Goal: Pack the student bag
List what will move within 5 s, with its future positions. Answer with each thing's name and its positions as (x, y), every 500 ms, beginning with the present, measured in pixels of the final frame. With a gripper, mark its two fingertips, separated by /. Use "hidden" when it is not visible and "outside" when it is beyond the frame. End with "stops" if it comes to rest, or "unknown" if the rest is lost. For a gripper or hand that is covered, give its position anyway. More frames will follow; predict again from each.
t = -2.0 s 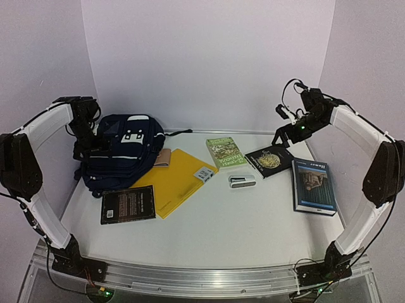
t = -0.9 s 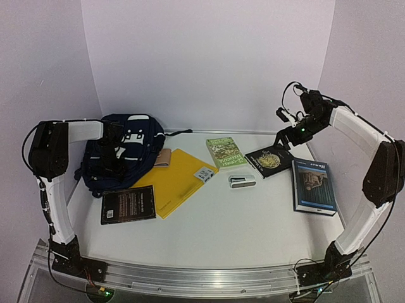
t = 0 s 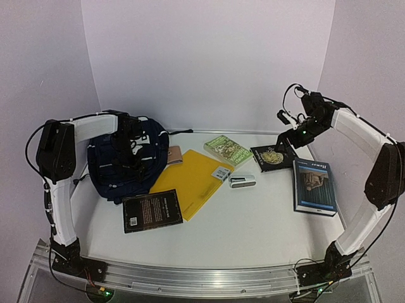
navy backpack: (128, 158) (143, 164) (158, 169) (156, 173) (150, 174) (150, 177) (150, 177) (150, 178) (151, 179) (149, 179) (145, 183)
yellow clip folder: (188, 183) (204, 187) (219, 190) (228, 190) stops
dark brown paperback book: (153, 211) (183, 214) (214, 218) (228, 219) stops
tan wallet: (173, 155) (184, 154) (196, 153) (201, 153) stops
white stapler: (242, 182) (253, 182) (264, 183) (270, 183) stops
robot's left gripper: (125, 177)/(141, 180) (131, 193)/(132, 193) (181, 191)/(182, 192) (186, 194)/(187, 195) (161, 197)/(166, 198) (143, 182)/(160, 183) (160, 172)/(178, 174) (158, 178)/(176, 187) (157, 182)/(176, 196) (158, 188)/(170, 197) (157, 176)/(158, 176)
robot's right gripper: (276, 150)/(292, 143) (276, 151)/(292, 144) (276, 151)/(292, 144) (273, 150)/(288, 145) (243, 156)/(256, 152) (219, 159)/(233, 156) (215, 158)/(230, 155) stops

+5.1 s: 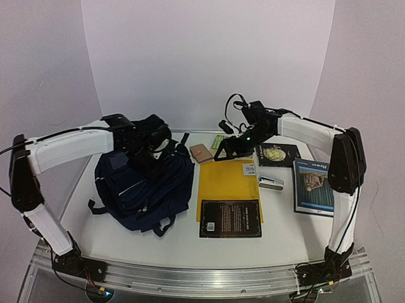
navy backpack: (144, 183) (136, 182) (135, 188) (135, 194) (134, 193) (140, 169) (140, 164) (152, 165) (152, 167) stops
robot's left gripper: (154, 175)/(155, 175) (126, 166)/(126, 166) (121, 168)/(122, 169) (129, 176)/(129, 176) (125, 176)/(126, 176) (113, 161)/(114, 161) (112, 159)/(112, 159) (133, 153)/(133, 153) (153, 158)/(154, 157) (146, 163)/(157, 159) (135, 197)/(145, 192)
robot's right gripper: (215, 159)/(229, 157) (207, 161)/(214, 159) (184, 140)/(193, 138) (167, 134)/(179, 143) (167, 149)/(167, 149) (179, 122)/(179, 122) (179, 122)/(179, 122) (174, 115)/(174, 115) (190, 117)/(204, 126) (199, 131)/(211, 132) (178, 176)/(191, 171)

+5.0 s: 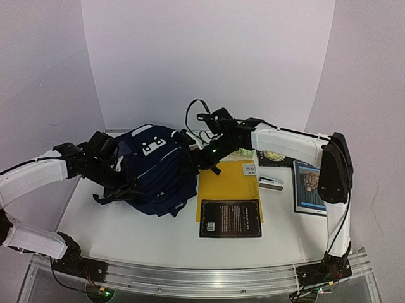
robot's left gripper: (134, 197)/(144, 191) (148, 196)/(158, 192) (157, 197)/(165, 194) (155, 201)/(161, 199) (158, 196)/(160, 196) (158, 195)/(160, 195) (152, 195)/(153, 194) (142, 193)/(143, 193) (145, 189)/(145, 189) stops
robot's right gripper: (178, 174)/(191, 169) (175, 188)/(189, 185) (172, 188)/(186, 186) (172, 192)/(187, 190) (174, 196)/(191, 193) (171, 198)/(186, 199) (178, 193)/(179, 193) (184, 189)/(187, 190) (178, 171)/(192, 173) (165, 182)/(178, 178) (177, 185)/(177, 185)

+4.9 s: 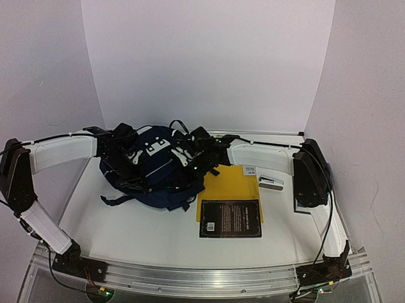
navy backpack: (153, 167) (153, 167) (155, 167) (155, 168) (154, 168) (154, 168) (150, 171) (144, 175) (141, 176) (138, 181) (136, 185)
robot's left gripper: (147, 189)/(147, 189) (139, 192)/(140, 192) (114, 188)/(115, 188) (126, 162)/(138, 160) (155, 177)/(166, 178) (164, 185)/(164, 185) (143, 183)/(143, 183) (141, 167)/(154, 170) (158, 174)/(165, 176) (146, 174)/(146, 174) (133, 172)/(134, 173)
robot's right gripper: (175, 185)/(178, 182) (179, 183)/(179, 183) (188, 173)/(188, 173) (182, 165)/(182, 165) (178, 168)/(179, 168) (181, 169)/(182, 169) (194, 157)/(194, 158) (186, 158)/(186, 158) (180, 158)/(180, 158) (185, 153)/(185, 153) (183, 152)/(183, 152)

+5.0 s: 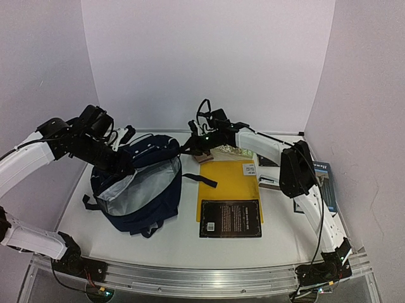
navy backpack: (136, 185) (135, 182) (133, 176) (132, 173) stops
yellow clip folder: (229, 190) (229, 190) (229, 190) (229, 190) (228, 190) (227, 189) (228, 186) (228, 184) (226, 179) (225, 176) (230, 153)
dark brown paperback book: (230, 218) (230, 218) (230, 218) (230, 218) (229, 218) (226, 218) (219, 217) (213, 216) (208, 225) (194, 230) (192, 232)
robot's left gripper: (133, 172)/(133, 172) (138, 182)/(141, 182) (144, 164)/(160, 164) (180, 183)/(194, 181) (192, 194)/(206, 190) (197, 195)/(208, 191) (196, 195)/(206, 191) (196, 195)/(205, 191) (205, 195)/(214, 191) (199, 192)/(210, 187) (178, 143)/(192, 141)
robot's right gripper: (183, 151)/(183, 151) (196, 143)/(210, 148) (240, 159)/(255, 163) (254, 181)/(267, 186) (251, 190)/(263, 196) (247, 184)/(257, 193) (250, 185)/(255, 190) (248, 179)/(251, 181) (232, 177)/(236, 182) (239, 177)/(240, 178) (247, 153)/(248, 153)

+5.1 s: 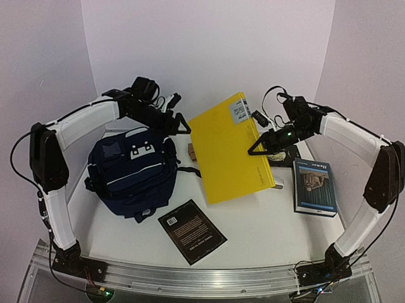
yellow clip folder: (231, 150) (220, 165) (207, 156) (197, 121) (208, 103) (211, 106) (212, 112) (224, 115) (238, 118) (251, 121) (258, 129)
robot's left gripper: (177, 134)/(190, 133) (190, 138)/(199, 142) (193, 146)/(193, 146) (175, 97)/(175, 97) (178, 83)/(178, 83) (180, 93)/(180, 93) (179, 98)/(179, 98) (179, 101)/(179, 101) (178, 104)/(180, 94) (155, 164)/(171, 162) (159, 237)/(173, 247)
robot's right gripper: (249, 153)/(250, 153) (250, 168)/(249, 167) (247, 162)/(246, 156) (276, 118)/(278, 127) (267, 116)/(265, 129) (257, 114)/(257, 119) (255, 108)/(256, 119) (255, 102)/(254, 111) (253, 104)/(253, 104) (278, 113)/(278, 113) (287, 121)/(287, 121)

